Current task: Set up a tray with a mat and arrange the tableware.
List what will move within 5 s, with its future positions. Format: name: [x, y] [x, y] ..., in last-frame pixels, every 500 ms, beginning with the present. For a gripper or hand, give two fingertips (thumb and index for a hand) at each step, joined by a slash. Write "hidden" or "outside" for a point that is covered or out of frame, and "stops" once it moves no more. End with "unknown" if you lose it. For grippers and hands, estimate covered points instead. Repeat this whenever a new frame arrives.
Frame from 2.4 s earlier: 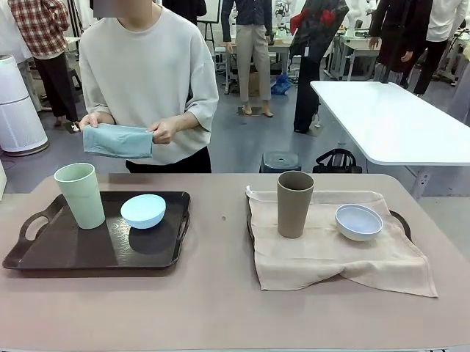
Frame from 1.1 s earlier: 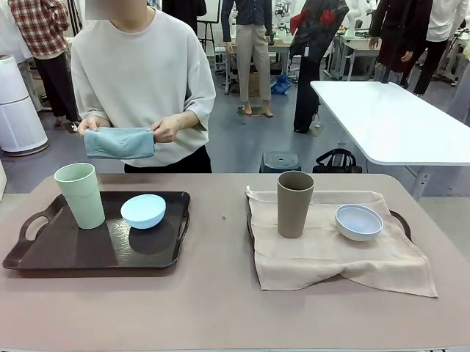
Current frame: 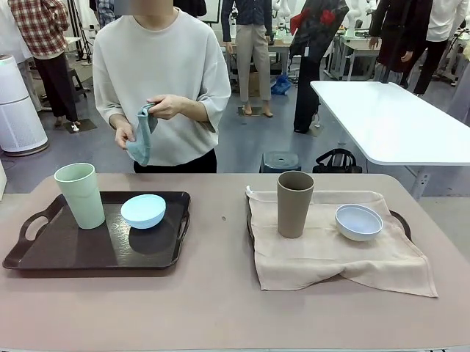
teal cloth mat: [141, 136] [145, 135] [150, 133] [149, 133] [148, 136] [151, 139] [153, 137] [142, 140] [151, 138] [155, 124] [158, 113]
hand on the left: [134, 140]/[128, 147] [140, 124]/[138, 124] [147, 107]/[148, 102] [146, 101]/[151, 93] [143, 104]/[148, 96] [142, 108]/[144, 101] [138, 111]/[138, 106] [130, 103]/[133, 108] [140, 94]/[144, 92] [143, 94]/[147, 94] [142, 95]/[146, 99]
hand on the right: [147, 100]/[148, 110] [147, 100]/[147, 109] [148, 99]/[146, 108] [147, 99]/[144, 107] [145, 101]/[142, 108] [147, 103]/[143, 111] [163, 106]/[158, 114] [179, 116]/[179, 121] [151, 105]/[148, 108] [149, 86]/[146, 86] [153, 75]/[151, 72]
robot's left gripper: outside outside outside outside outside outside outside outside/[10, 134] outside/[16, 135] outside/[18, 141] [8, 184]/[23, 163]
robot's right gripper: outside outside [465, 112]/[430, 78] [375, 95]/[336, 69] [379, 88]/[340, 61] [351, 97]/[310, 77] [285, 111]/[246, 101] [250, 127]/[214, 118] [241, 132]/[205, 124] [239, 142]/[203, 137] [218, 163]/[183, 163]

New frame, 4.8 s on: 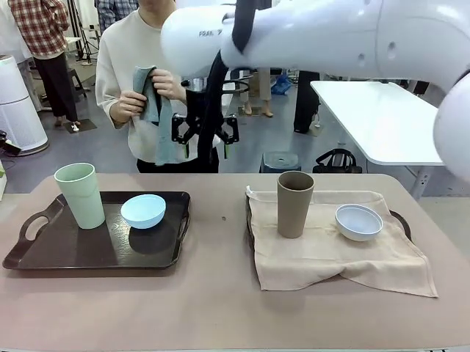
teal cloth mat: [156, 114] [158, 113] [151, 119] [147, 126] [155, 130] [158, 137] [164, 139] [159, 137] [154, 138] [145, 144] [140, 135]
hand on the left: [143, 95]/[147, 99] [137, 89]/[140, 95] [125, 72]/[123, 84] [123, 84]/[126, 91] [133, 86]/[137, 90] [137, 93]/[139, 98] [136, 93]/[140, 100] [112, 89]/[108, 98] [106, 89]/[102, 99] [82, 97]/[83, 107] [72, 84]/[78, 95]
hand on the right: [153, 75]/[151, 72] outside outside outside outside outside [192, 100]/[191, 106] [201, 105]/[200, 109] [208, 109]/[206, 114] [208, 112]/[205, 118] [205, 98]/[201, 105]
robot's left gripper: [3, 174]/[20, 154] [18, 196]/[34, 176] [28, 201]/[44, 181] [34, 202]/[50, 182] [38, 203]/[53, 184] [46, 204]/[60, 186] [54, 204]/[67, 186] [66, 203]/[77, 185] [77, 206]/[88, 188] [92, 208]/[98, 199] [91, 209]/[98, 198]
robot's right gripper: [225, 157]/[189, 156] [211, 175]/[177, 176] [198, 188]/[165, 189] [191, 190]/[157, 191] [188, 194]/[154, 195] [179, 205]/[145, 207] [181, 206]/[149, 209] [184, 209]/[151, 212] [183, 207]/[151, 210] [174, 212]/[160, 213] [167, 213]/[163, 214]

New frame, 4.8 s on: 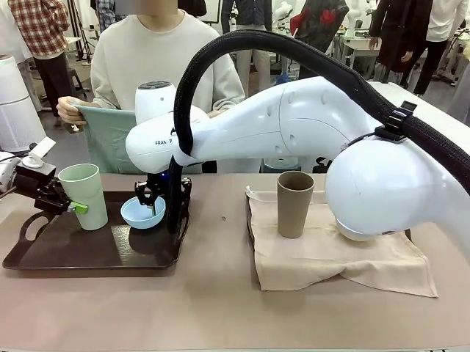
light green cup: [84, 197] [84, 197] [82, 194] [47, 177] [18, 156] [4, 139] stops
light blue bowl: [143, 211] [144, 211] [142, 210] [132, 193] [126, 172] [123, 152] [120, 145] stops
teal cloth mat: [142, 147] [135, 117] [132, 130] [130, 135] [123, 151] [110, 180] [102, 206] [98, 226] [98, 233] [97, 240] [97, 244]
hand on the left: [79, 101]/[79, 110] [62, 59]/[76, 73] [65, 75]/[73, 86] [55, 91]/[63, 102] [45, 121]/[48, 132] [29, 168]/[24, 176] [8, 205]/[5, 214] [11, 222]/[7, 231] [32, 209]/[25, 218] [52, 197]/[42, 204] [76, 186]/[66, 193]
hand on the right: [207, 114]/[204, 120] [203, 73]/[197, 81] [197, 88]/[190, 97] [188, 105]/[188, 112] [182, 137]/[185, 143] [180, 177]/[178, 185] [174, 205]/[172, 216] [172, 223]/[176, 232] [179, 210]/[182, 218] [186, 196]/[187, 204] [197, 186]/[199, 193]
robot's left gripper: [87, 211]/[98, 195] [95, 205]/[97, 203] [90, 206]/[95, 198] [53, 197]/[66, 179] [21, 177]/[37, 156] outside/[15, 135] stops
robot's right gripper: [177, 211]/[154, 213] [167, 213]/[162, 214] [164, 210]/[162, 210] [159, 198]/[157, 198] [160, 171]/[157, 171] [153, 147]/[150, 147] stops

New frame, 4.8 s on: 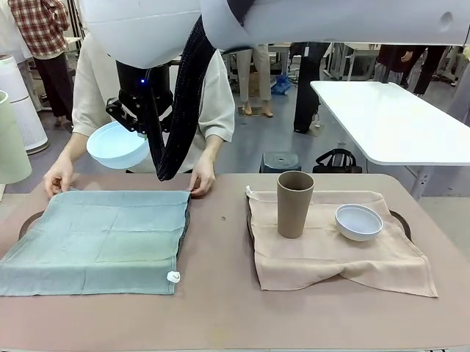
light green cup: [0, 137] [5, 143] [9, 149] [18, 157] [29, 168] [40, 178] [49, 188] [56, 194] [61, 199] stops
light blue bowl: [118, 144] [119, 148] [121, 151] [124, 163] [127, 180] [131, 197] [133, 208] [135, 213] [140, 216] [145, 217] [147, 219]
hand on the left: [65, 190]/[53, 197] [94, 180]/[87, 187] [123, 171]/[120, 178] [136, 168]/[134, 175] [137, 170]/[135, 176] [139, 171]/[136, 177] [145, 172]/[142, 178] outside outside outside outside
hand on the right: [190, 188]/[191, 195] [208, 182]/[210, 189] [226, 176]/[230, 182] [234, 173]/[238, 180] stops
robot's left gripper: outside/[14, 136] outside/[14, 136] outside/[18, 141] [29, 179]/[44, 161] [41, 187]/[54, 168] [44, 194]/[58, 176] [53, 205]/[68, 188] [59, 210]/[73, 193] [64, 215]/[77, 198] [63, 219]/[79, 199] [53, 219]/[69, 199]
robot's right gripper: [152, 146]/[149, 146] [152, 146]/[149, 146] [152, 148]/[150, 148] [153, 175]/[151, 175] [153, 194]/[151, 194] [156, 199]/[154, 199] [158, 212]/[157, 212] [158, 216]/[156, 216] [163, 218]/[161, 218] [179, 218]/[155, 217] [181, 212]/[157, 212]

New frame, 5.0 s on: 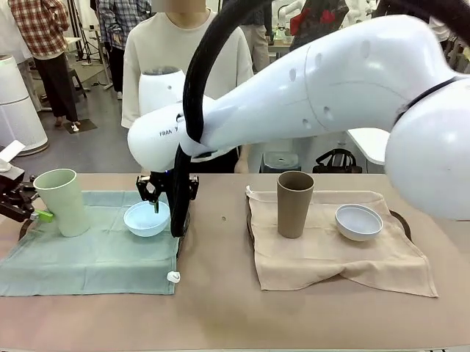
robot's left gripper: [53, 219]/[69, 199] [25, 207]/[35, 189] outside [9, 185]/outside [60, 163]/[35, 148] [61, 163]/[36, 149] [61, 163]/[36, 148] [61, 163]/[36, 148] [26, 185]/outside outside outside
robot's right gripper: [181, 212]/[157, 212] [190, 185]/[164, 187] [207, 174]/[177, 176] [248, 163]/[210, 167] [287, 168]/[236, 171] [290, 169]/[238, 172] [289, 168]/[238, 171] [289, 168]/[239, 171] [327, 179]/[279, 182] [395, 187]/[346, 171] [461, 200]/[422, 162]

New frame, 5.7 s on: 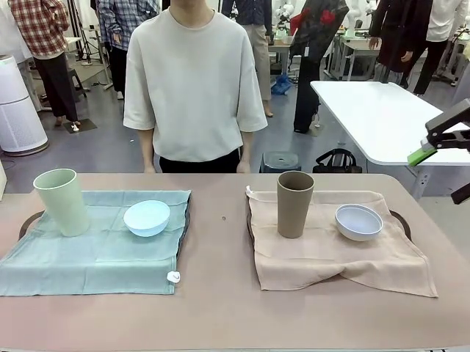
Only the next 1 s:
robot's right gripper: [457, 199]/[416, 163] outside outside

